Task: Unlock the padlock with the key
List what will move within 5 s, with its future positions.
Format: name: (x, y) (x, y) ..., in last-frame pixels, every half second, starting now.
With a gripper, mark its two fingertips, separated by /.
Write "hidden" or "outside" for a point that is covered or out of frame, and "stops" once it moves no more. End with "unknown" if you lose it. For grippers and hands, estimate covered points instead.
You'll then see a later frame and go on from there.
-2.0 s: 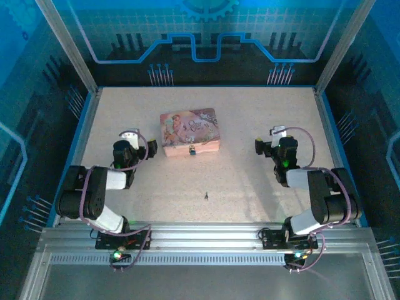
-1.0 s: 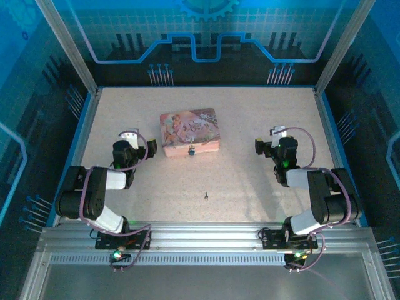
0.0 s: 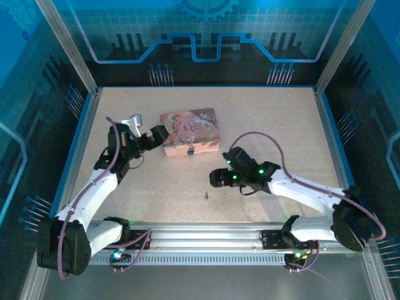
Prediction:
small metal key: (206, 196) (206, 196) hidden hidden hidden hidden (209, 167) (202, 159) (195, 151) (187, 149) (185, 149)
robot's left gripper: (153, 137)/(167, 129) (158, 142)/(172, 134) (156, 142)/(169, 134) (156, 142)/(169, 135) (155, 142)/(169, 135) (157, 143)/(171, 136) (168, 147)/(176, 135) (184, 144)/(187, 131) (189, 147)/(190, 131) (191, 149)/(189, 132) (192, 145)/(190, 133)
robot's right gripper: (213, 178)/(229, 177) (202, 193)/(213, 192) (204, 199)/(212, 198) (206, 201)/(211, 199) (208, 198)/(210, 197) (214, 192)/(214, 192) (212, 170)/(212, 170) (201, 149)/(201, 149) (196, 145)/(196, 145) (188, 143)/(188, 143) (186, 145)/(186, 145)

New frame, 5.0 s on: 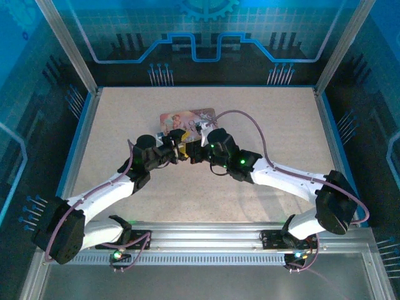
small metal key: (185, 149) (188, 148) (188, 148) (189, 148) (189, 144) (190, 124) (194, 114) (194, 113) stops
robot's left gripper: (192, 145)/(190, 133) (191, 144)/(190, 135) (191, 142)/(190, 137) (190, 141)/(190, 139) (191, 140)/(191, 140) (191, 112)/(191, 112) (197, 105)/(197, 105) (196, 102)/(196, 102) stops
robot's right gripper: (186, 145)/(186, 145) (188, 146)/(188, 146) (190, 146)/(190, 146) (191, 146)/(191, 146) (192, 148)/(193, 148) (204, 139)/(209, 137) (203, 122)/(204, 118) (196, 121)/(196, 118) (194, 117)/(194, 115) stops

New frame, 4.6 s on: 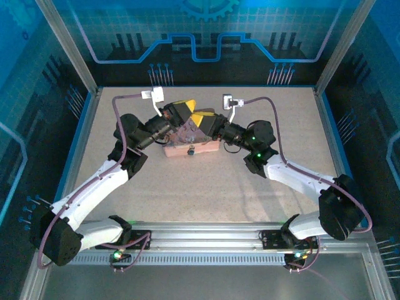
small metal key: (192, 112) (192, 112) (191, 112) (192, 114) (205, 124) (230, 139) (244, 144) (250, 146) (253, 147) (256, 147) (237, 148)
pink illustrated tin box: (190, 132) (190, 132) (190, 132) (190, 132) (190, 132) (190, 132) (190, 132) (191, 132) (196, 136) (201, 139) (201, 139)
robot's left gripper: (195, 101)/(195, 101) (194, 101)/(194, 101) (194, 101)/(194, 101) (193, 101)/(193, 101) (183, 103)/(190, 103) (194, 107)/(206, 107) (208, 120)/(221, 123) (212, 131)/(224, 134) (214, 138)/(227, 143) (219, 147)/(232, 153) (196, 131)/(209, 134)
robot's right gripper: (193, 117)/(193, 115) (192, 116)/(192, 116) (192, 116)/(192, 115) (192, 115)/(192, 115) (209, 125)/(209, 125) (232, 143)/(232, 143) (248, 147)/(248, 147) (253, 150)/(253, 150) (260, 149)/(260, 149) (257, 150)/(257, 150) (238, 150)/(238, 150)

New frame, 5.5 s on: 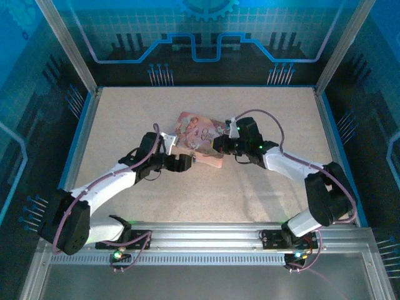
small metal key: (211, 143) (210, 145) (211, 146) (210, 146) (209, 146) (209, 146) (209, 146) (209, 151) (212, 165) (212, 169) (209, 166)
small blue padlock: (193, 158) hidden hidden hidden hidden hidden hidden hidden hidden hidden (201, 154)
robot's left gripper: (176, 157)/(191, 160) (182, 153)/(196, 159) (186, 155)/(198, 161) (189, 159)/(197, 163) (190, 160)/(197, 163) (192, 160)/(199, 162) (194, 160)/(200, 162) (194, 161)/(198, 162) (196, 156)/(199, 156) (198, 158)/(201, 157) (199, 157)/(202, 156)
robot's right gripper: (212, 144)/(212, 144) (210, 145)/(210, 145) (211, 147)/(211, 147) (211, 147)/(211, 147) (210, 147)/(210, 147) (209, 146)/(209, 146) (208, 147)/(208, 147) (208, 147)/(208, 147) (214, 159)/(214, 159) (213, 172)/(213, 172) (210, 168)/(210, 168)

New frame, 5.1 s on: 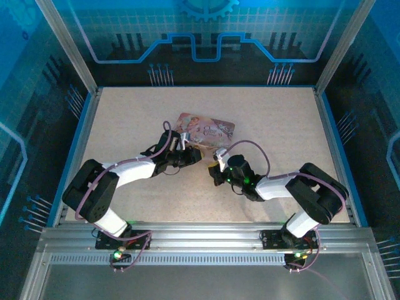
small metal key: (208, 166) (208, 164) (206, 162) (205, 160) (205, 160) (206, 160) (206, 160) (206, 160) (205, 159) stops
robot's right gripper: (209, 166)/(209, 166) (209, 163)/(209, 163) (208, 163)/(208, 163) (207, 160)/(207, 160) (207, 161)/(207, 161) (207, 161)/(207, 160) (208, 161)/(208, 161) (207, 160)/(207, 160) (207, 159)/(207, 159) stops

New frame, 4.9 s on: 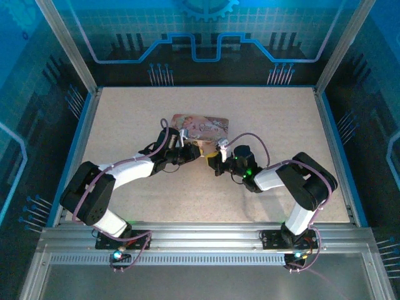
small metal key: (204, 156) (204, 156) (203, 155) (203, 155) (204, 156) (204, 155) (205, 156) (205, 158) (205, 161) (201, 165) (199, 166)
small blue padlock: (199, 152) (199, 152) (199, 152) (199, 151) (200, 152) (200, 151) (200, 153) (201, 155) (200, 159) (197, 163) (195, 164)
robot's left gripper: (198, 154)/(201, 153) (198, 154)/(201, 153) (197, 153)/(199, 152) (198, 153)/(200, 152) (199, 154)/(201, 153) (199, 154)/(201, 152) (199, 152)/(201, 151) (197, 155)/(205, 152) (185, 162)/(194, 154) (186, 165)/(191, 156) (191, 167)/(194, 160)
robot's right gripper: (207, 156)/(207, 156) (206, 156)/(206, 156) (205, 155)/(205, 155) (206, 155)/(206, 155) (207, 156)/(207, 156) (206, 154)/(206, 154) (204, 152)/(204, 152) (206, 156)/(206, 156) (206, 162)/(206, 162) (202, 166)/(202, 166) (200, 167)/(200, 167)

